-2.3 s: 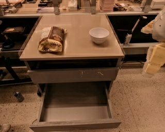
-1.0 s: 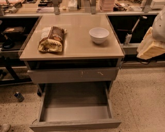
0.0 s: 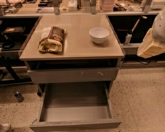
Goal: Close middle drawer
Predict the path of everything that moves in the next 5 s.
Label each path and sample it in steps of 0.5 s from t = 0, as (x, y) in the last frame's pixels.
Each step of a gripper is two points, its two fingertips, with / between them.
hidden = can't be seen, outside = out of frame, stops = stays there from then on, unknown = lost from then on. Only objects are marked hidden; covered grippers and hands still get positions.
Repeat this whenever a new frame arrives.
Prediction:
robot gripper: (138, 55)/(138, 52) (142, 71)/(142, 67) (148, 103)/(148, 98) (147, 105)/(147, 101) (140, 117)/(140, 113) (130, 130)/(131, 128) (124, 131)/(125, 131) (119, 131)/(120, 131) (113, 131)/(113, 131) (106, 131)/(107, 131) (102, 131)/(103, 131)

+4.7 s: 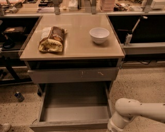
gray wooden drawer: (76, 104) (76, 104) (76, 103) (76, 101) (76, 99) (76, 98) (76, 96) (75, 91) (75, 90) (75, 89) (76, 87)
robot gripper: (104, 131)/(104, 131) (102, 131)/(102, 131) (100, 130)/(101, 128) (100, 126)/(100, 124) (99, 122)/(99, 120) (99, 121)/(99, 119) (100, 117)/(100, 115) (97, 112)/(98, 110) (97, 110)/(98, 108) (97, 108)/(97, 106) (97, 106)/(97, 104)

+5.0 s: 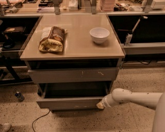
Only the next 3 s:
gray wooden drawer: (76, 87) (75, 85) (75, 82) (75, 80) stops
robot gripper: (97, 106)/(97, 104) (96, 104)/(97, 103) (96, 103)/(96, 101) (96, 100)/(96, 99) (95, 98)/(95, 96) (95, 97)/(95, 96) (96, 99)/(96, 98)

